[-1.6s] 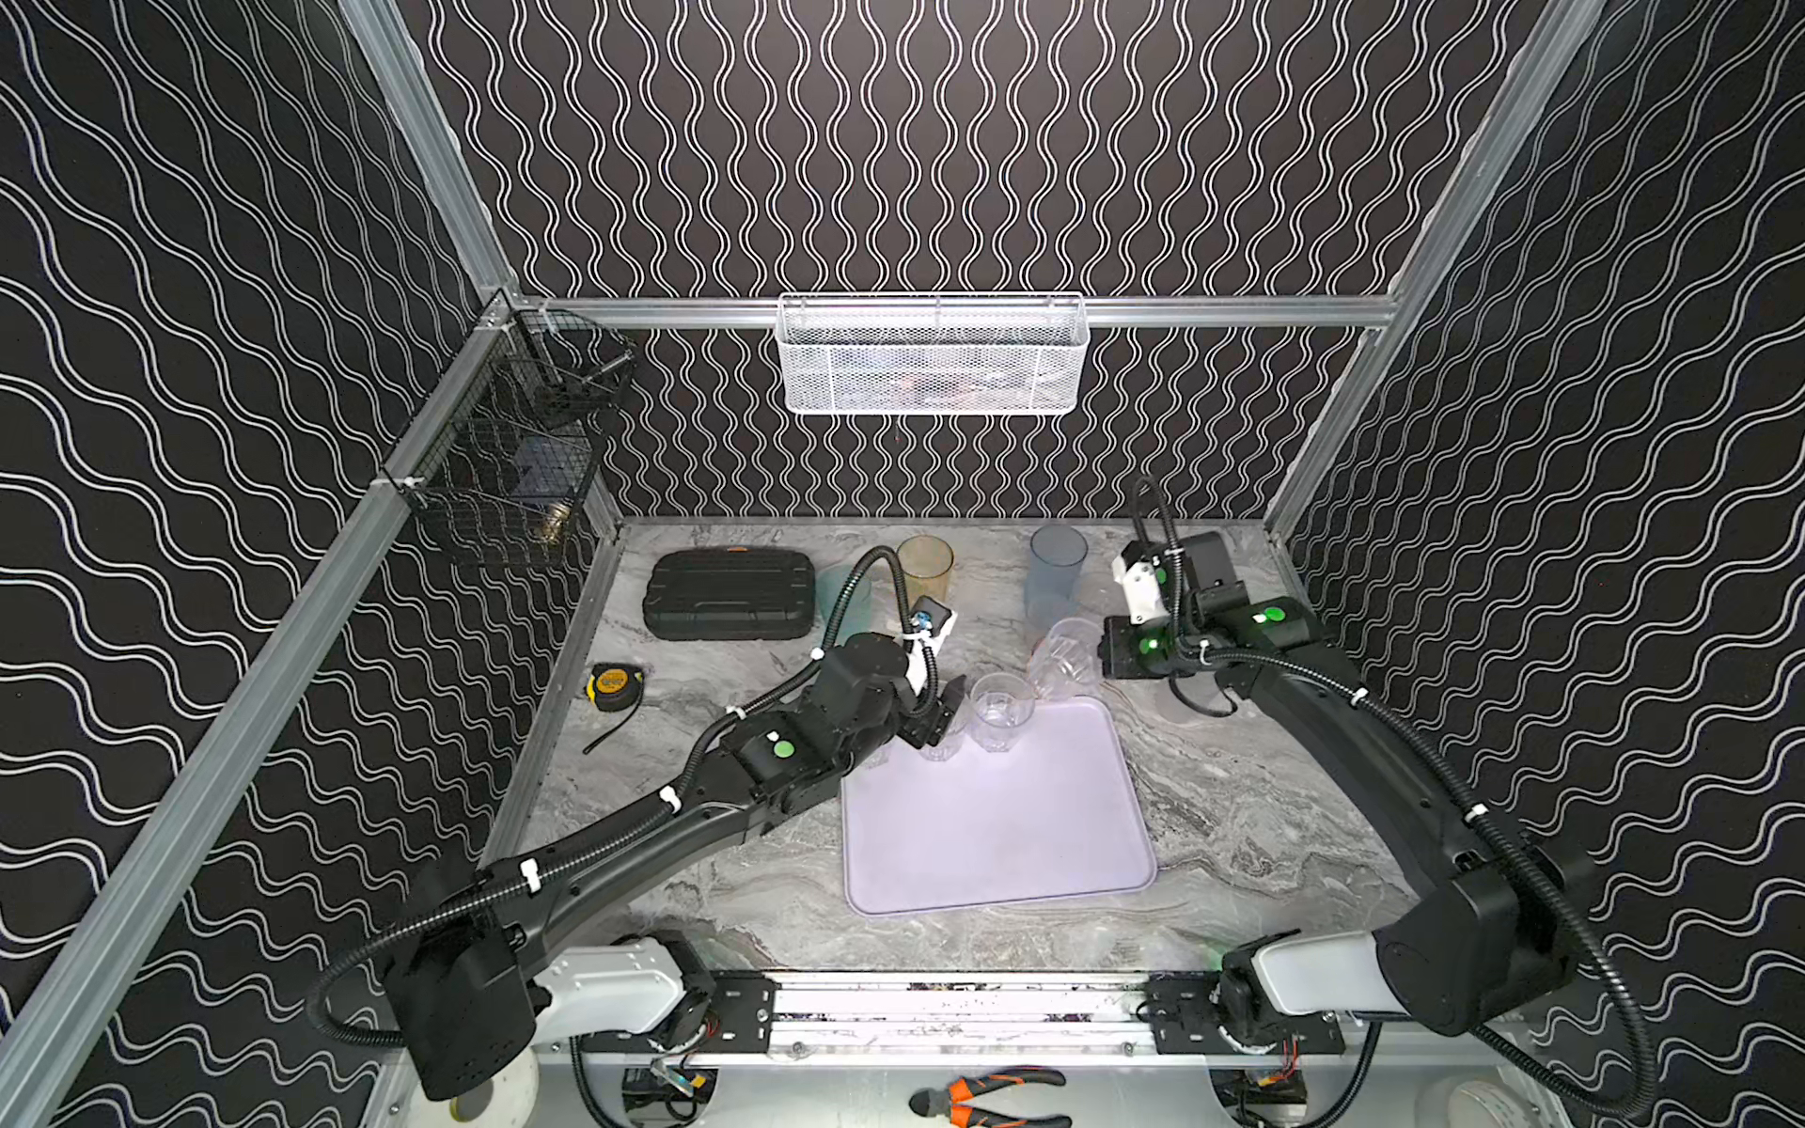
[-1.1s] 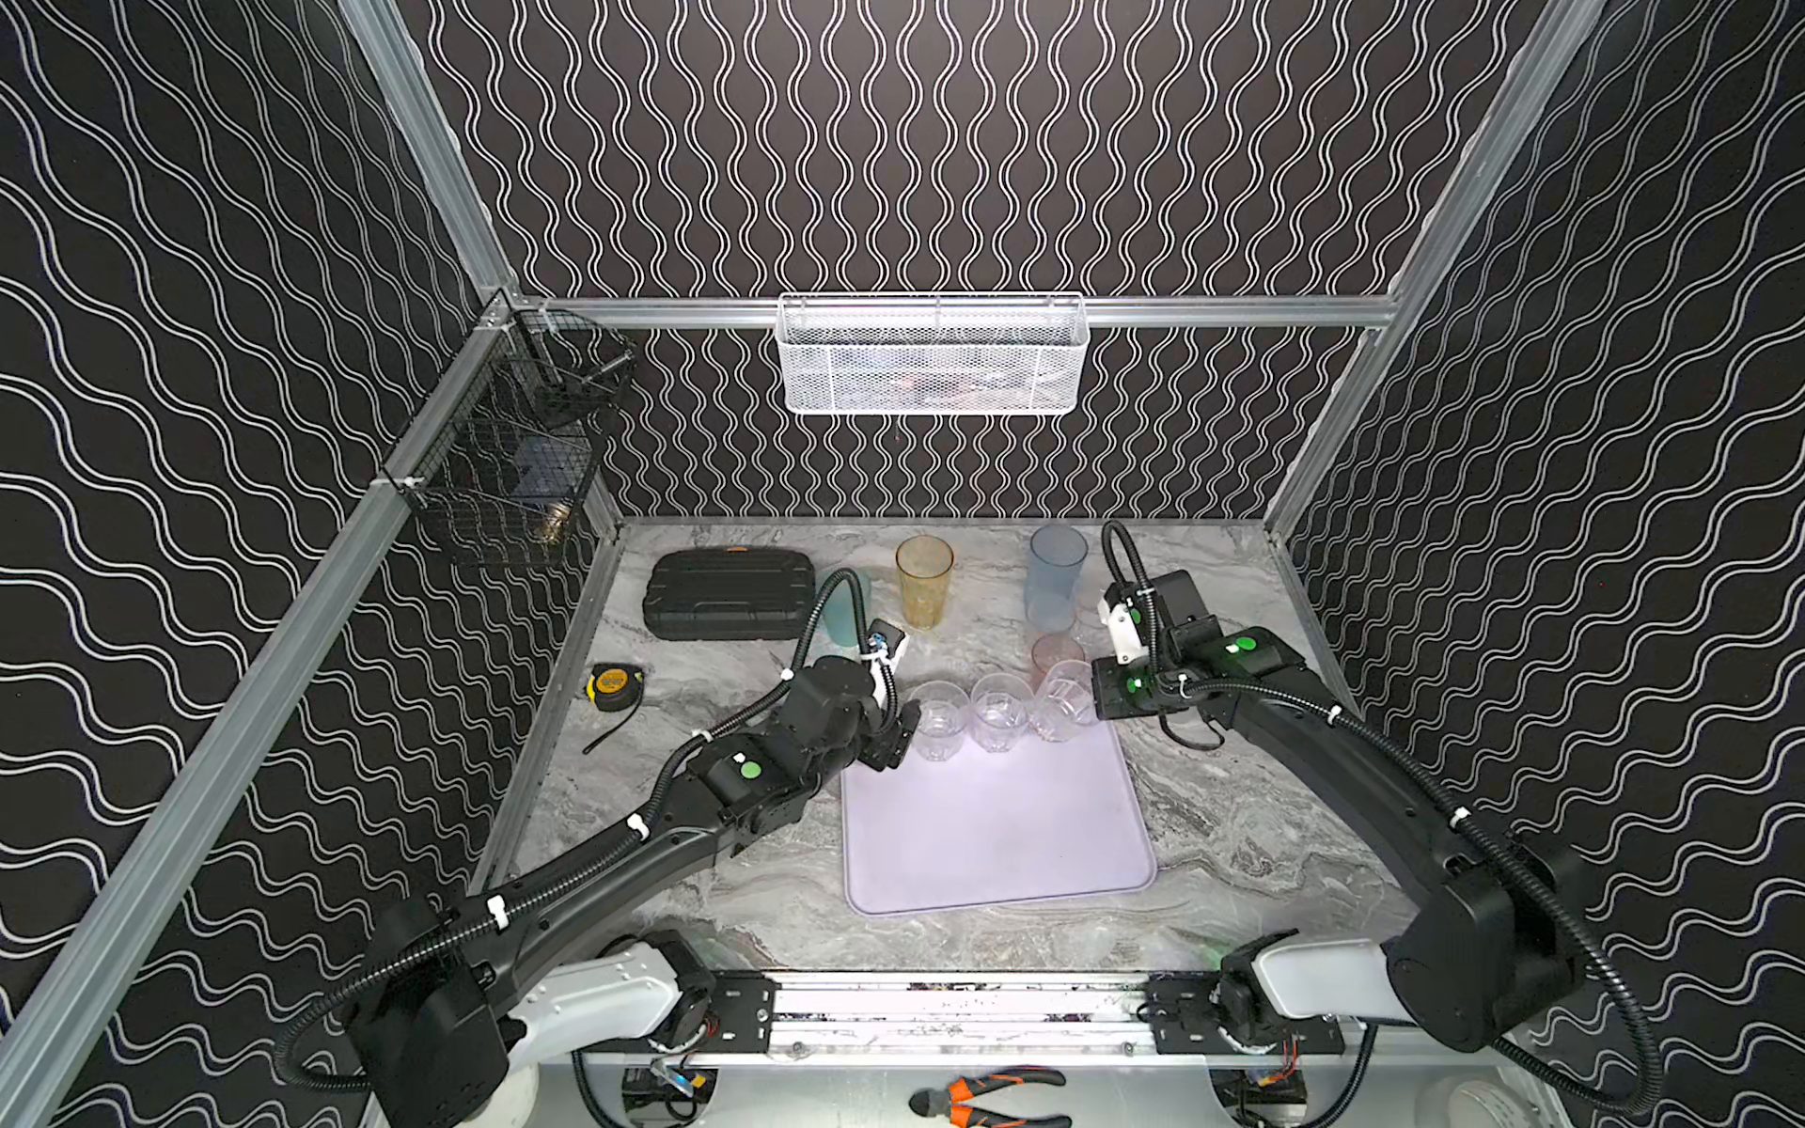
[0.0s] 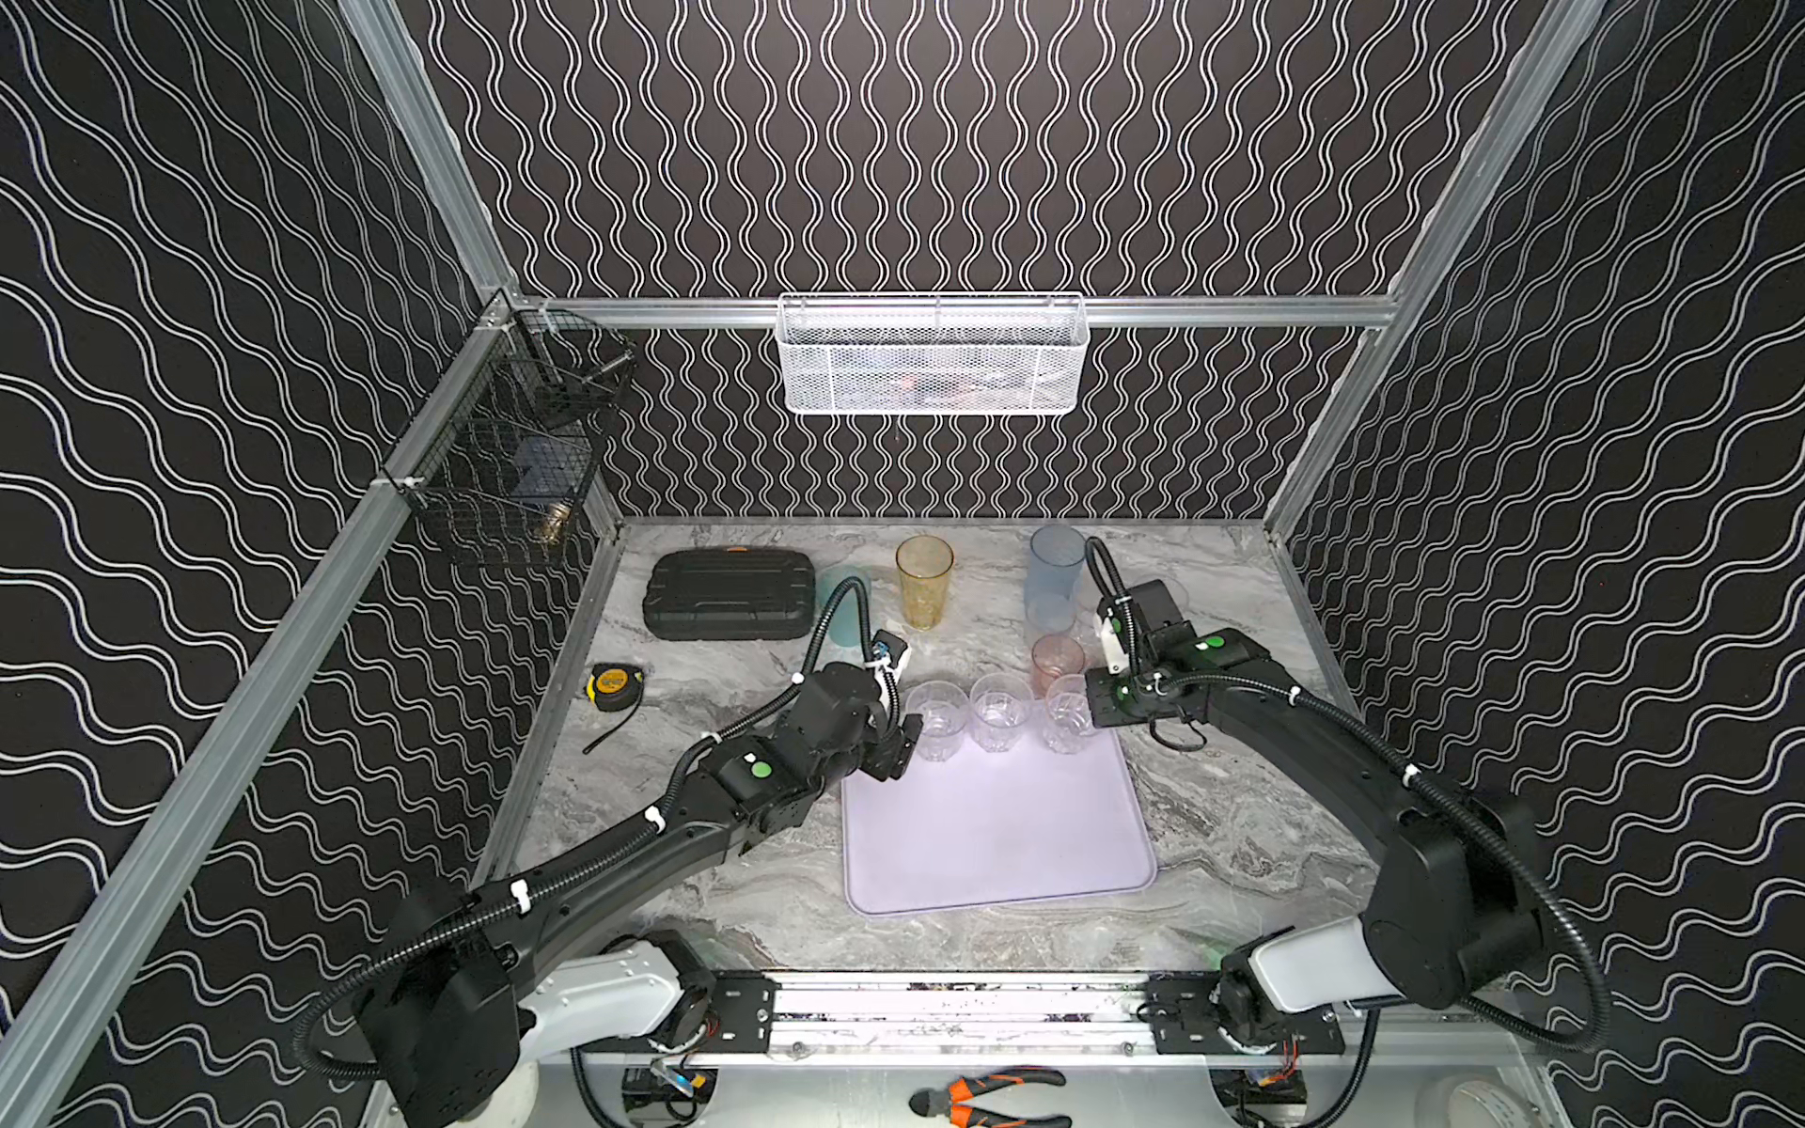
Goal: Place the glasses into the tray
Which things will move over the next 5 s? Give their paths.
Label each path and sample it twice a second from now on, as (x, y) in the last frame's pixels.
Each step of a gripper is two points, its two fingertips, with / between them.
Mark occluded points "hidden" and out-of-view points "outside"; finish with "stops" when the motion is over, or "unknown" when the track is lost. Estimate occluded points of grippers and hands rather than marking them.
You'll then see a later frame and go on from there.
clear faceted glass: hidden hidden hidden (1151, 603) (1151, 603) (1151, 603) (1151, 603) (1145, 603) (1111, 580) (1077, 556) (953, 609)
robot's left gripper: (868, 691)/(919, 719) (870, 693)/(921, 721) (872, 693)/(922, 720) (869, 695)/(918, 721) (853, 681)/(904, 702) (807, 624)/(857, 625) (814, 657)/(861, 660) (815, 657)/(861, 661) (815, 658)/(861, 661) (811, 655)/(858, 658) (788, 649)/(838, 650)
robot's right gripper: (1102, 704)/(1105, 703) (1094, 709)/(1097, 708) (1088, 705)/(1091, 705) (1087, 700)/(1091, 699) (1081, 673)/(1106, 670) (1151, 597)/(1193, 606) (1179, 593)/(1213, 610) (1171, 611)/(1189, 620) (1184, 603)/(1188, 605) (1170, 548)/(1174, 550) (987, 608)/(991, 607)

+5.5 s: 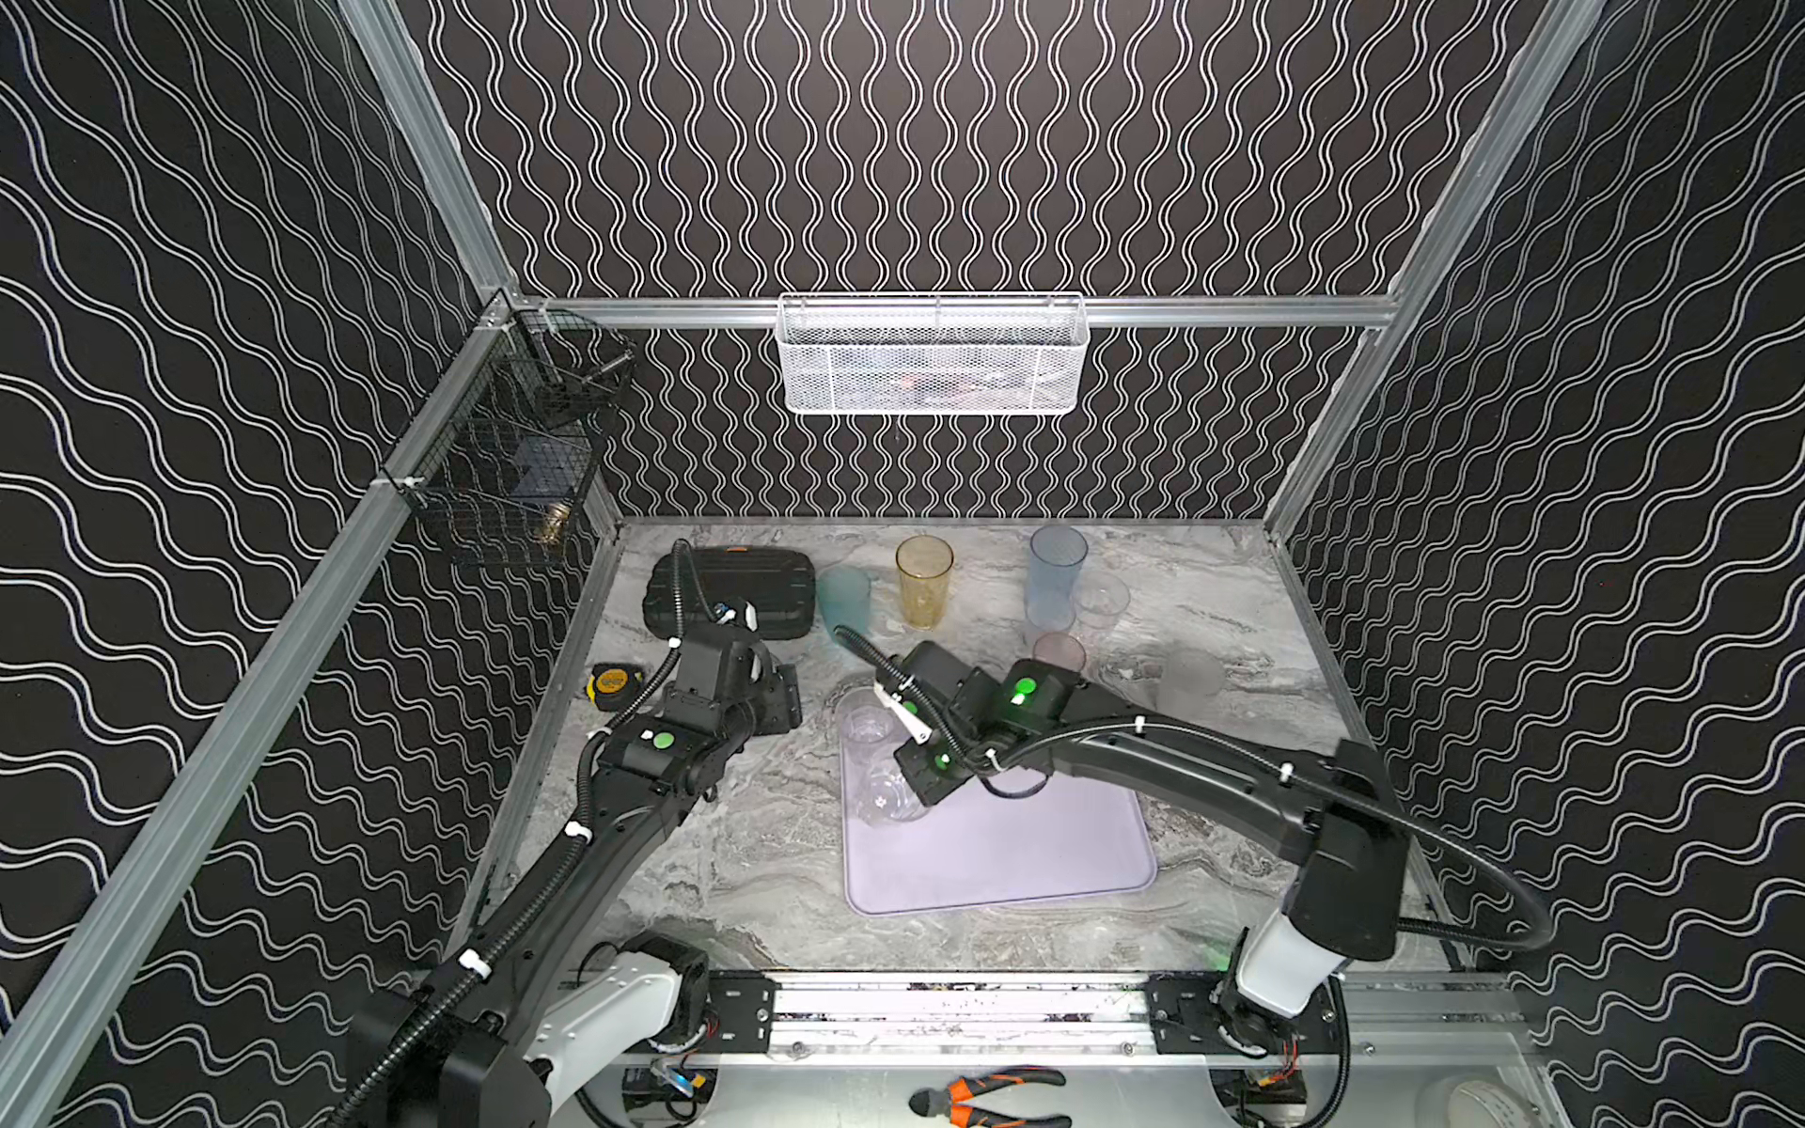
clear faceted glass: (1100, 603) (1100, 603) (1100, 603) (1100, 603) (1100, 603) (1100, 603) (1100, 603) (1100, 603) (1094, 601) (1111, 575) (1041, 558)
robot's left gripper: (742, 685)/(796, 681) (745, 701)/(797, 695) (749, 701)/(799, 696) (750, 702)/(800, 697) (751, 674)/(801, 669) (832, 638)/(884, 652) (892, 658)/(939, 685) (896, 665)/(942, 695) (895, 667)/(941, 695) (887, 664)/(934, 691) (853, 620)/(908, 641)
robot's right gripper: (915, 772)/(918, 769) (906, 791)/(909, 789) (901, 784)/(904, 782) (894, 784)/(906, 774) (921, 706)/(945, 696) (1075, 613)/(1107, 617) (1120, 600)/(1149, 611) (1115, 603)/(1135, 612) (1123, 603)/(1128, 605) (1145, 577)/(1149, 578) (1077, 552)/(1080, 552)

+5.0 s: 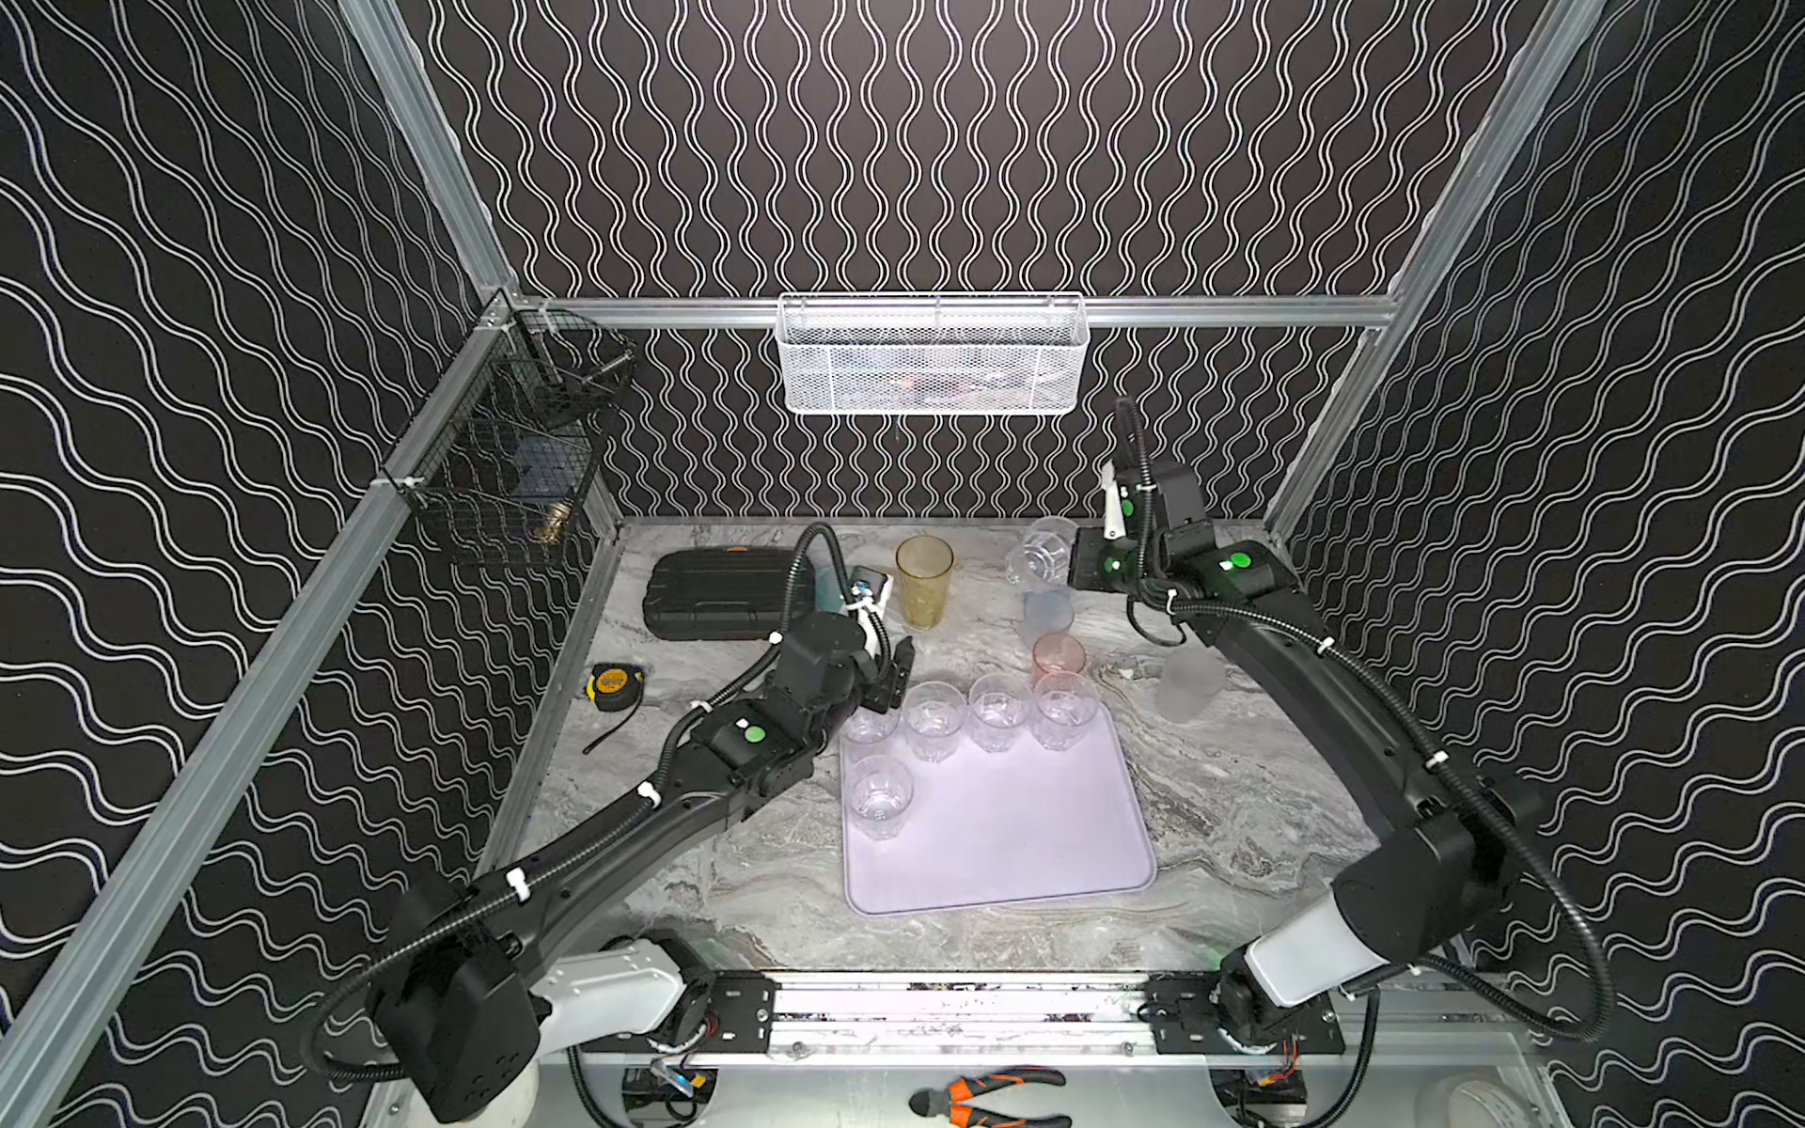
clear faceted glass: (1041, 558) (945, 699) (961, 808) (951, 812) (942, 804) (944, 795) (946, 786) stops
robot's left gripper: (853, 620)/(908, 641) (802, 655)/(860, 669) (814, 692)/(867, 705) (824, 706)/(876, 720) (822, 709)/(875, 723) (821, 711)/(873, 726) (824, 710)/(876, 724) (825, 691)/(879, 708) (841, 635)/(902, 653) (849, 657)/(907, 678) (842, 658)/(900, 679)
robot's right gripper: (1077, 552)/(1080, 552) (978, 687)/(981, 685) (990, 786)/(993, 784) (982, 791)/(985, 789) (971, 779)/(973, 778) (972, 766)/(976, 764) (971, 760)/(975, 758) (968, 702)/(993, 692) (1098, 590)/(1131, 594) (1162, 626)/(1195, 636) (1135, 606)/(1167, 616)

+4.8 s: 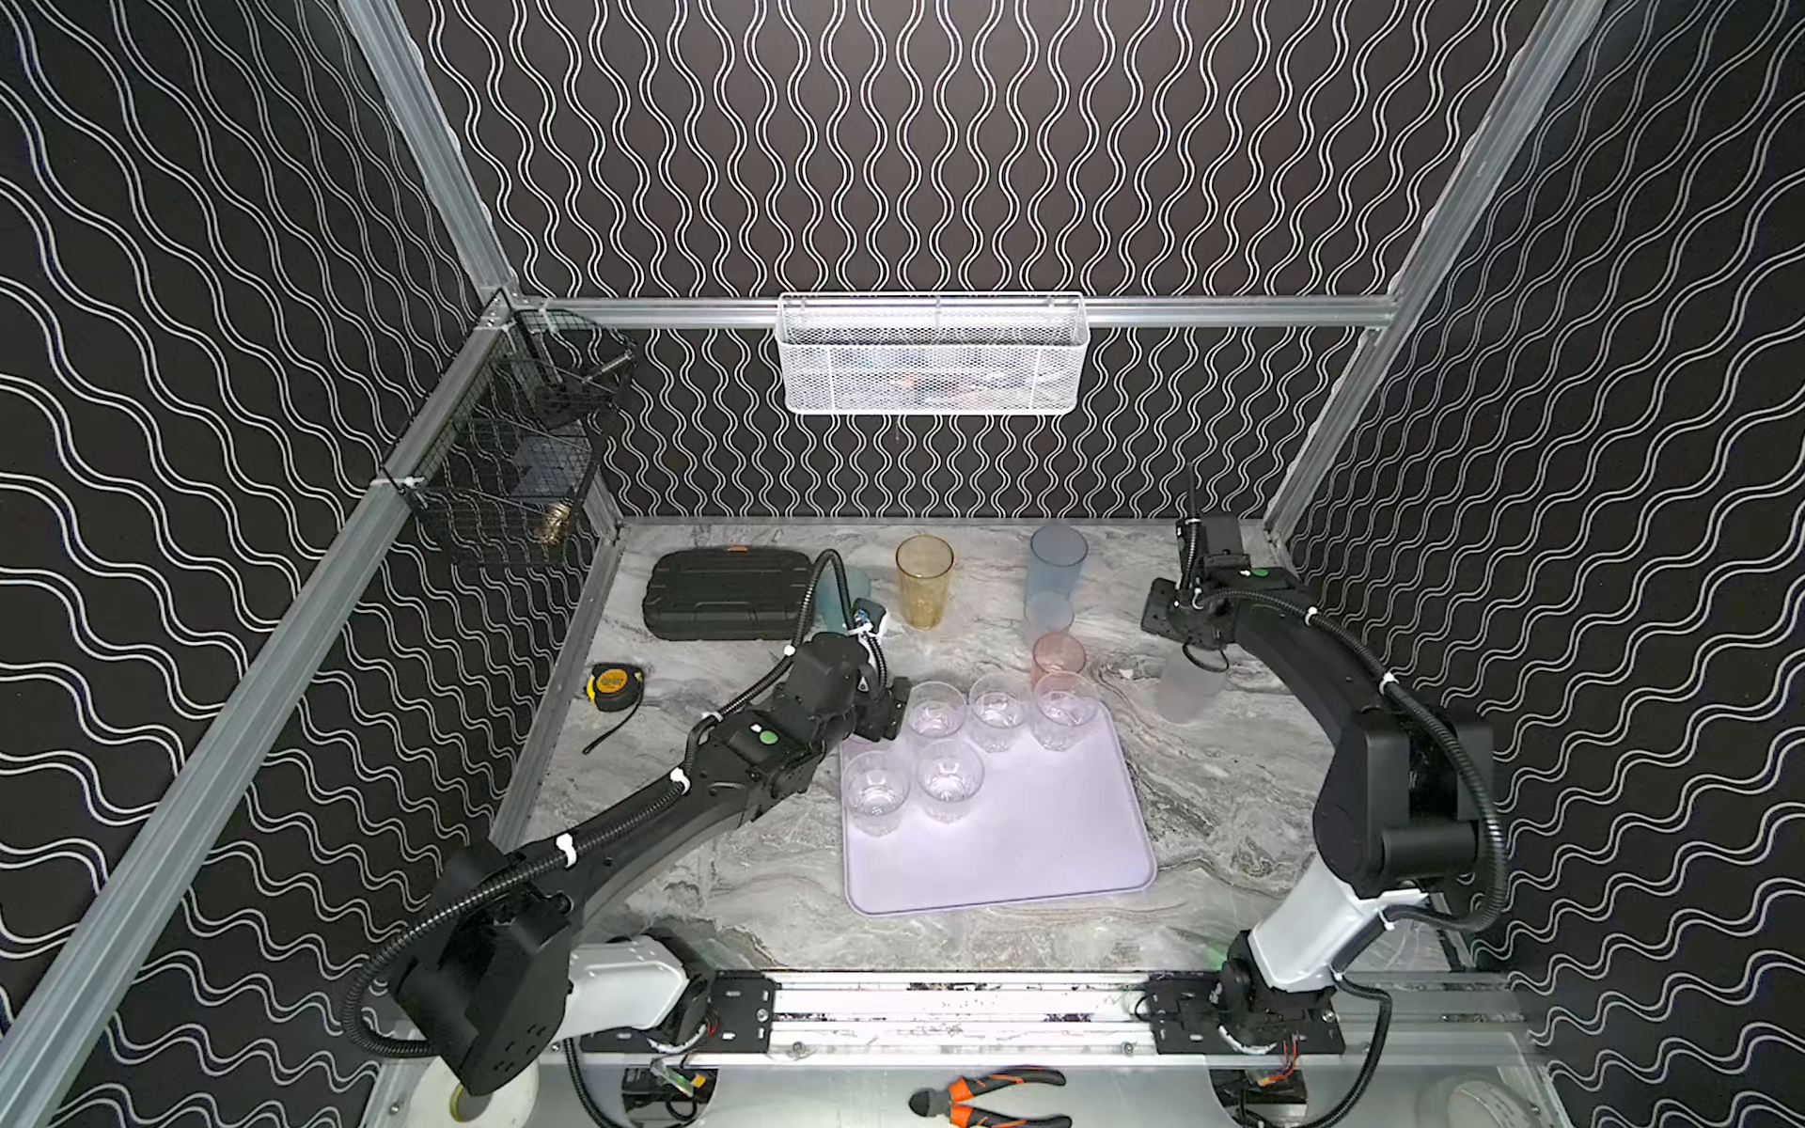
small frosted cup: (1049, 615) (1049, 615) (1049, 615) (1049, 615) (1049, 615) (1049, 615) (1049, 615) (1047, 613) (1045, 600) (1036, 588) (1020, 646)
robot's left gripper: (847, 660)/(904, 682) (842, 660)/(899, 681) (838, 659)/(895, 680) (834, 659)/(891, 679) (807, 647)/(869, 663) (782, 642)/(848, 652) (777, 643)/(842, 652) (781, 643)/(846, 652) (784, 644)/(849, 653) (785, 644)/(850, 654) (807, 640)/(869, 653)
robot's right gripper: (1150, 617)/(1183, 627) (1093, 601)/(1124, 610) (1063, 605)/(1089, 612) (1061, 619)/(1077, 623) (1064, 621)/(1073, 623) (1069, 624)/(1075, 625) (1071, 625)/(1075, 626) (1065, 611)/(1078, 614) (1066, 615)/(1070, 617) (1075, 572)/(1078, 573) (1016, 660)/(1020, 660)

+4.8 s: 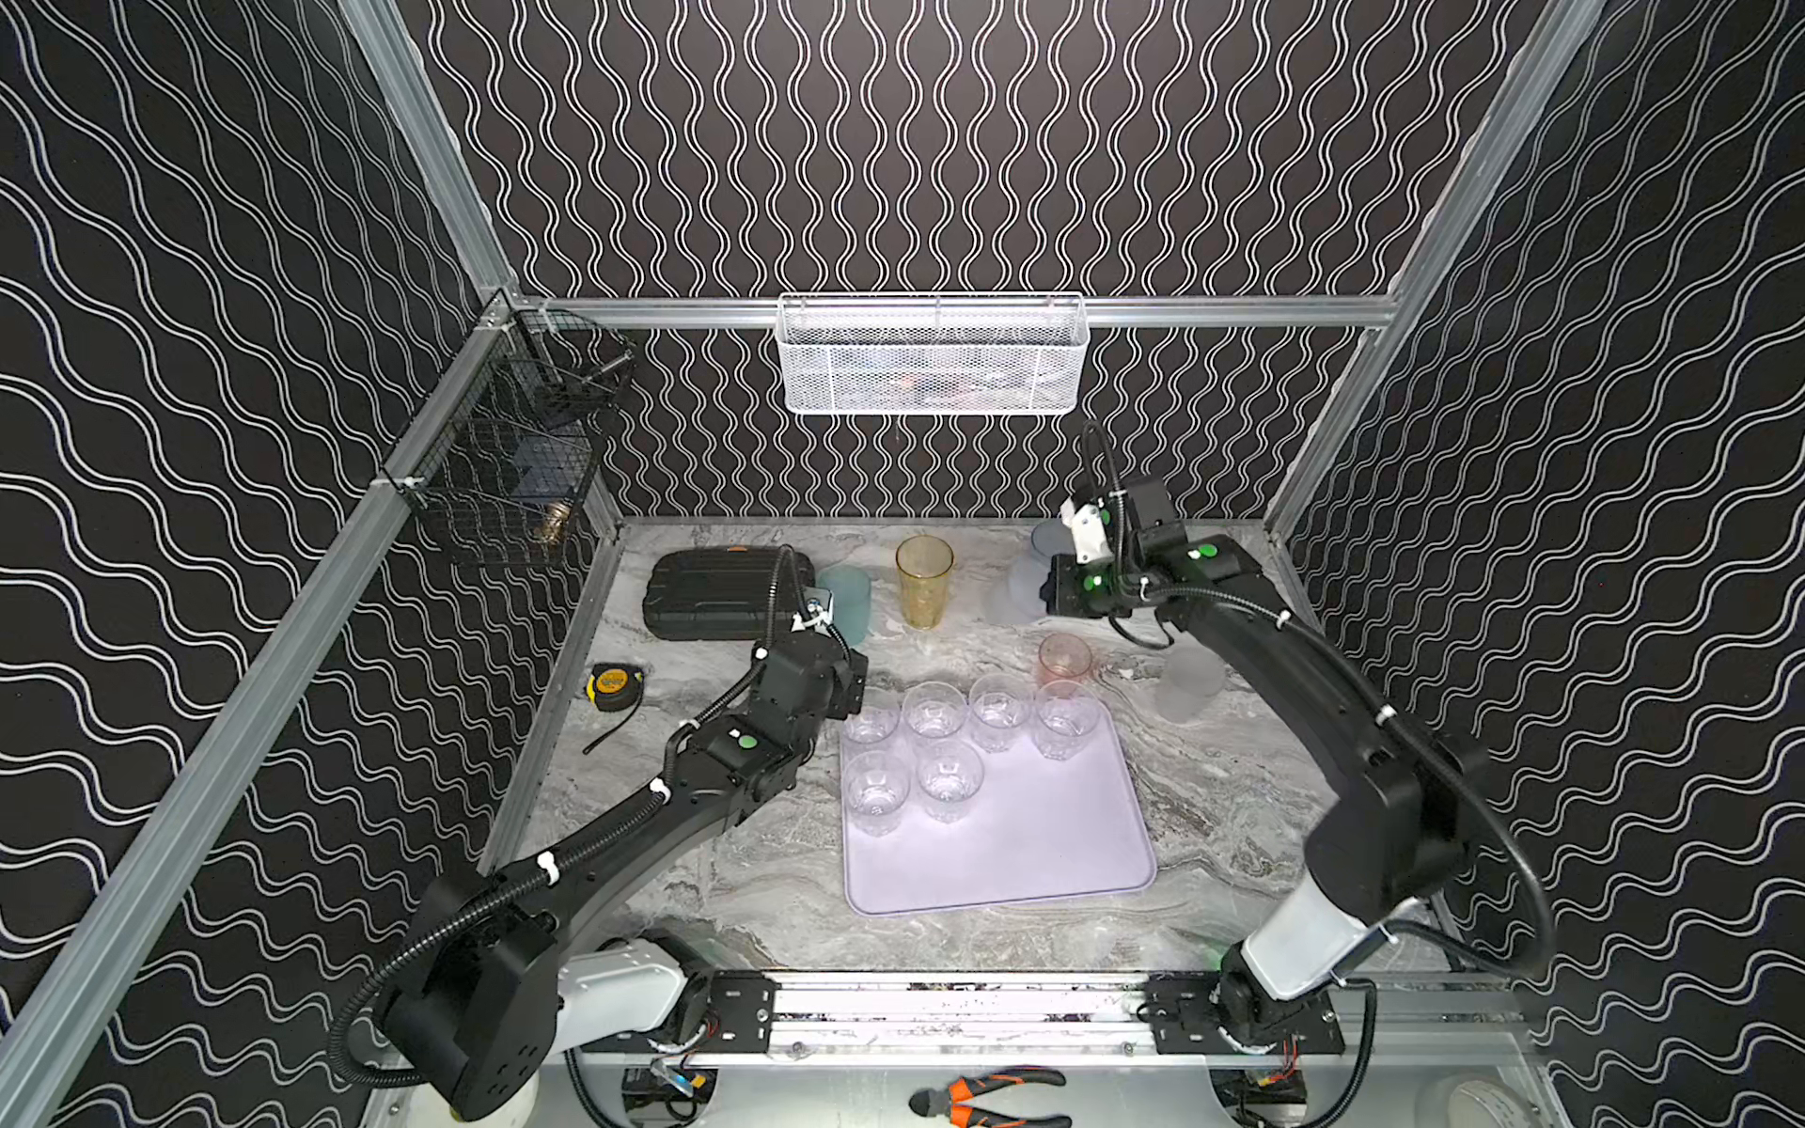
small frosted cup: (1021, 589) (1019, 731) (1016, 782) stops
frosted tumbler: (1187, 682) hidden hidden (1187, 682) (1187, 682) (1187, 682) (1187, 682) (1186, 678) (1182, 654) (1167, 664) (1123, 735)
robot's left gripper: (786, 643)/(851, 653) (848, 659)/(909, 678) (871, 705)/(930, 729) (873, 707)/(931, 731) (871, 704)/(931, 729) (910, 670)/(969, 701) (930, 687)/(987, 724) (930, 690)/(987, 727) (927, 688)/(984, 726) (916, 674)/(974, 712) (892, 679)/(952, 716)
robot's right gripper: (1042, 594)/(1045, 594) (1042, 740)/(1045, 739) (1044, 781)/(1048, 780) (1034, 776)/(1038, 775) (1022, 744)/(1047, 735) (1149, 657)/(1189, 663) (1223, 674)/(1265, 698) (1205, 685)/(1227, 700) (1213, 680)/(1214, 681) (1187, 654)/(1189, 655) (1162, 748)/(1165, 749)

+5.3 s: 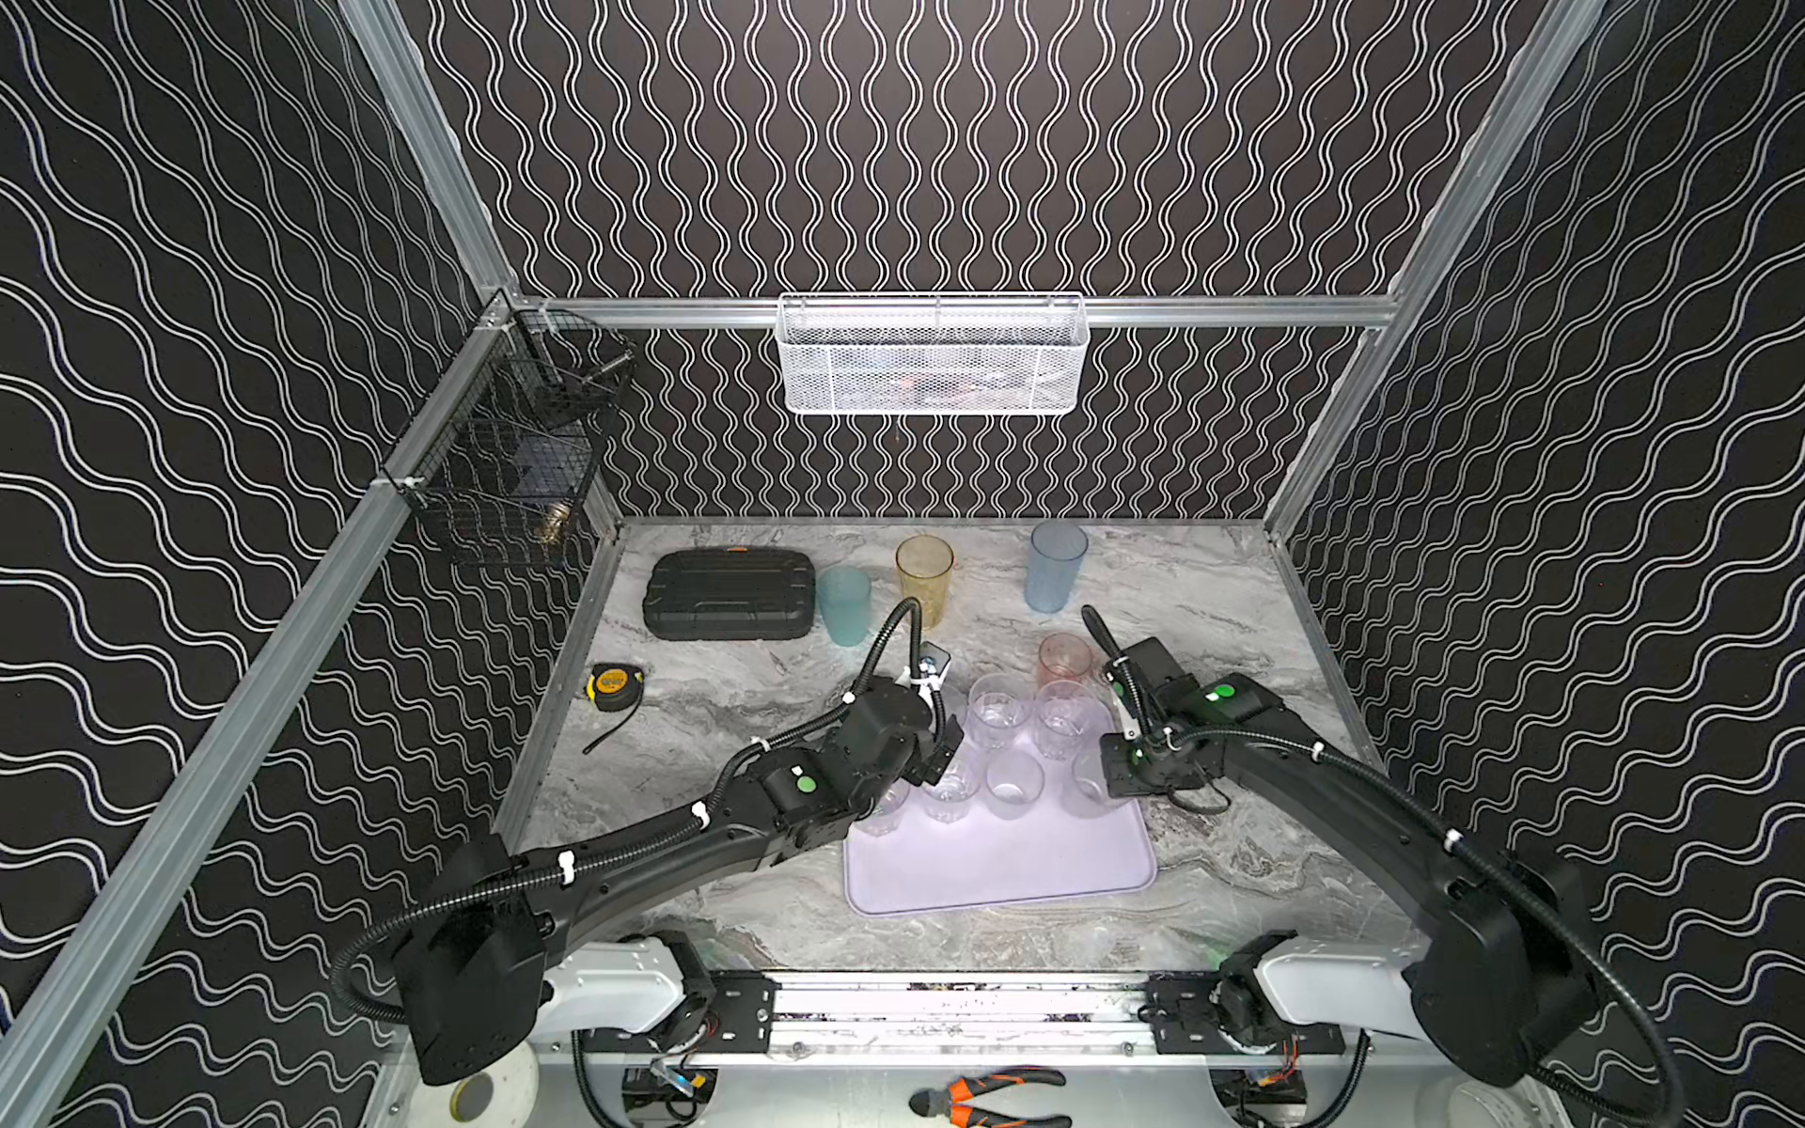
blue tumbler: (1055, 567) (1055, 567) (1055, 567) (1055, 567) (1055, 567) (1055, 567) (1055, 567) (1055, 567) (1053, 567) (1049, 553) (1027, 516)
robot's left gripper: (893, 684)/(952, 719) (884, 694)/(943, 729) (884, 694)/(943, 730) (878, 686)/(938, 723) (783, 640)/(850, 654) (763, 636)/(819, 627) (786, 606)/(836, 594) (787, 598)/(837, 588) (786, 601)/(837, 593) (783, 595)/(836, 588) (769, 585)/(825, 578)
robot's right gripper: (1123, 780)/(1127, 780) (1109, 770)/(1112, 770) (1095, 756)/(1115, 753) (1083, 700)/(1117, 693) (1046, 610)/(1081, 609) (996, 566)/(1027, 571) (959, 547)/(988, 553) (1029, 528)/(1060, 535) (1070, 532)/(1100, 541) (1080, 552)/(1084, 554) (1059, 517)/(1062, 518)

